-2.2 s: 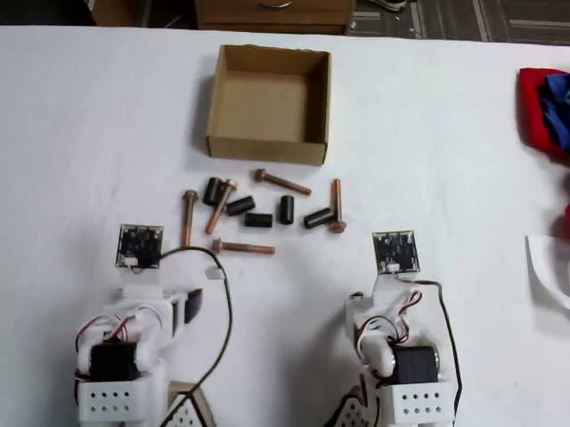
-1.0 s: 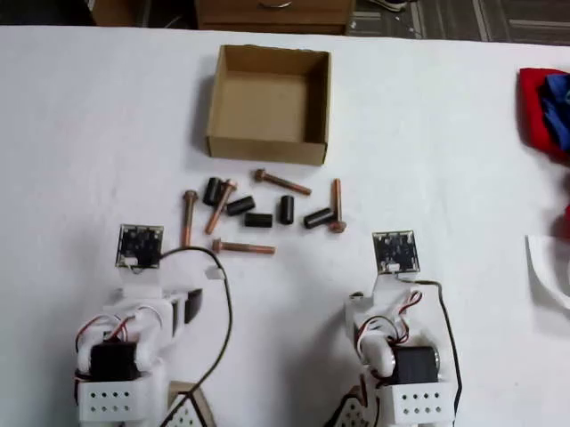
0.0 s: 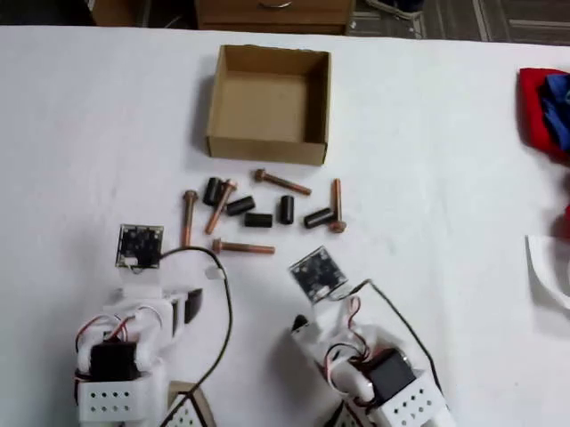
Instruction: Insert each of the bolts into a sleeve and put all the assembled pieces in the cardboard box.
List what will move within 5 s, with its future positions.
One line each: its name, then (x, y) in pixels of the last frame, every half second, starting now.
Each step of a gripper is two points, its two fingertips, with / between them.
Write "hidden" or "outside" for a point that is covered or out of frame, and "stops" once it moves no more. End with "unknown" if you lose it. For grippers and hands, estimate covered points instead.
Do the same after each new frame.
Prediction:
right gripper: (300, 316)/(325, 300) (312, 241)/(337, 230) (343, 182)/(365, 170) (305, 204)/(323, 189) (315, 225)/(328, 206) (318, 233)/(329, 213) (316, 234)/(329, 213) (319, 234)/(331, 212) (315, 242)/(331, 212) (313, 256)/(326, 220) (315, 259)/(326, 222)

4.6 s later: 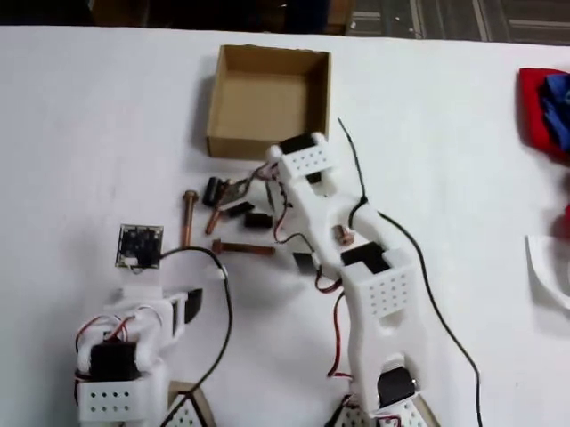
right gripper: (313, 259)/(324, 222) (316, 259)/(326, 222) (319, 259)/(328, 222) (321, 259)/(328, 222) (321, 259)/(328, 223) (324, 262)/(331, 229) (325, 263)/(332, 229) (324, 265)/(332, 227) (324, 269)/(334, 228) (322, 269)/(335, 228) (313, 251)/(335, 225)

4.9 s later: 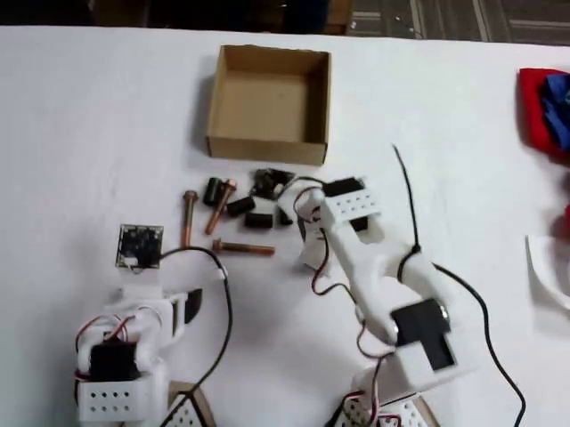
left gripper: (144, 292)/(200, 290) (144, 292)/(200, 290) (144, 292)/(200, 290) (144, 292)/(200, 290) (144, 292)/(200, 290) (144, 292)/(200, 290) (144, 292)/(200, 290) (144, 292)/(200, 290) (146, 291)/(203, 291) (147, 271)/(204, 272) (139, 222)/(196, 224)
right gripper: (313, 251)/(335, 224) (314, 254)/(334, 226) (315, 257)/(333, 228) (317, 260)/(333, 230) (321, 263)/(337, 233) (322, 263)/(337, 238) (322, 263)/(336, 243) (317, 251)/(331, 236) (320, 238)/(335, 225) (339, 243)/(355, 232) (346, 245)/(362, 233)

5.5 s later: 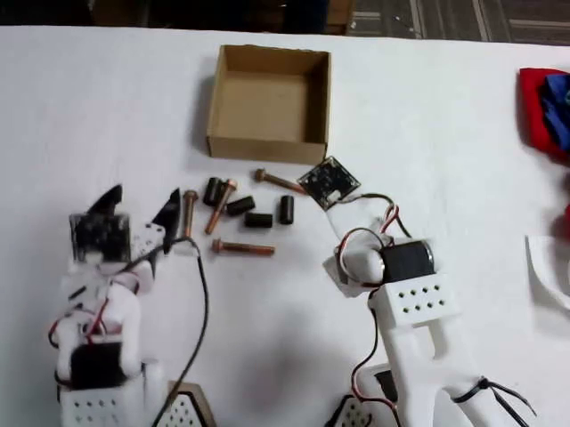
black sleeve: hidden hidden hidden hidden hidden hidden hidden hidden (272, 200) (269, 195) (294, 179)
copper bolt: (188, 219) (188, 219) (188, 219) (187, 219) (185, 219) hidden (173, 161) (187, 130) (198, 114) (207, 119) (276, 101)
left gripper: (120, 184)/(178, 189) (136, 189)/(188, 197) (152, 194)/(198, 206) (167, 198)/(204, 213) (174, 202)/(193, 210) (175, 194)/(188, 199) (171, 144)/(186, 150) (181, 119)/(198, 121) (191, 107)/(208, 107) (199, 114)/(216, 113) (269, 97)/(285, 99)
right gripper: (346, 245)/(362, 233) (346, 245)/(362, 233) (346, 245)/(362, 233) (346, 245)/(362, 233) (346, 245)/(362, 233) (345, 244)/(361, 232) (332, 236)/(348, 225) (289, 216)/(305, 206) (261, 202)/(278, 191) (258, 195)/(277, 185) (283, 177)/(303, 170)

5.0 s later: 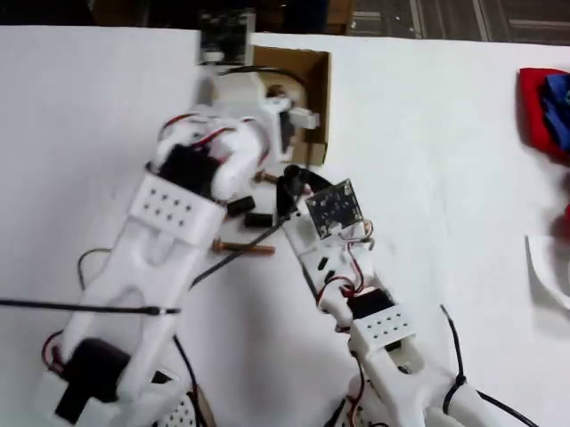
black sleeve: (294, 179) (303, 178) (304, 180) hidden hidden (331, 169) hidden hidden hidden hidden hidden
copper bolt: (276, 101) (296, 103) hidden hidden hidden (330, 167) (323, 132) (316, 112) (313, 117) (311, 120) hidden
left gripper: (269, 97)/(285, 99) (289, 99)/(304, 102) (293, 115)/(308, 119) (288, 141)/(307, 146) (263, 162)/(290, 168) (173, 157)/(208, 160) (132, 193)/(167, 194) (130, 217)/(163, 219) stops
right gripper: (283, 177)/(303, 170) (292, 175)/(312, 169) (294, 176)/(313, 170) (293, 177)/(313, 172) (296, 176)/(316, 171) (313, 168)/(333, 164) (315, 128)/(335, 126) (309, 108)/(327, 107) (305, 114)/(323, 113) (303, 119)/(321, 117) (301, 121)/(323, 118)

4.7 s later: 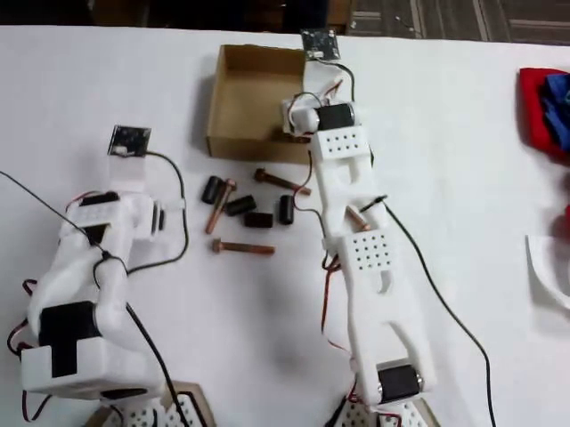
right gripper: (302, 120)/(321, 118) (301, 121)/(325, 118) (333, 115)/(362, 114) (351, 123)/(379, 123) (346, 132)/(374, 133) (355, 127)/(383, 128) (351, 132)/(378, 131) (302, 169)/(327, 163) (272, 197)/(296, 188) (273, 203)/(296, 194) (273, 209)/(296, 199)

